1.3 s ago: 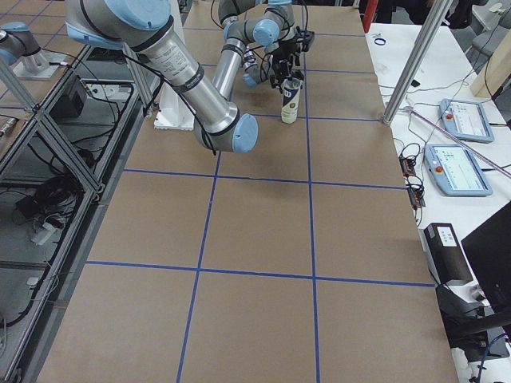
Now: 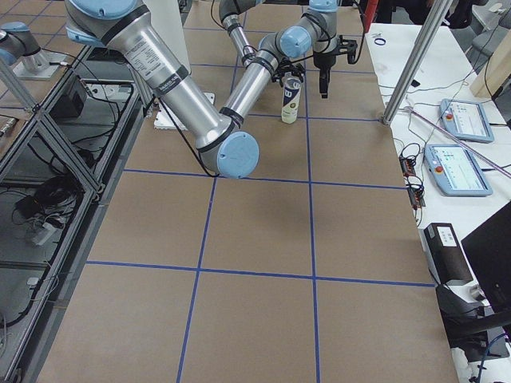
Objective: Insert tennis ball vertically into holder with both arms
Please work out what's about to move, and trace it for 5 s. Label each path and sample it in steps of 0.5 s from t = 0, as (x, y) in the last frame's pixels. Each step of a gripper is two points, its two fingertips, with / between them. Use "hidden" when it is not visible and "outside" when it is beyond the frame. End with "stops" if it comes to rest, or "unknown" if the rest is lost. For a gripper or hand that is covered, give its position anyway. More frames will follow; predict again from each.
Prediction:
robot's left gripper: (301, 81)/(282, 86) (307, 72)/(289, 78) (325, 60)/(308, 68) (345, 43)/(329, 52) (351, 18)/(338, 24) (347, 1)/(335, 8) outside/(320, 5) outside outside/(289, 1) outside outside
robot's right gripper: (326, 82)/(325, 99) (339, 120)/(342, 138) (342, 174)/(348, 195) (323, 220)/(328, 246) (306, 239)/(308, 266) (303, 242)/(304, 270) (300, 248)/(301, 276) (298, 250)/(299, 278) (294, 252)/(295, 280) stops

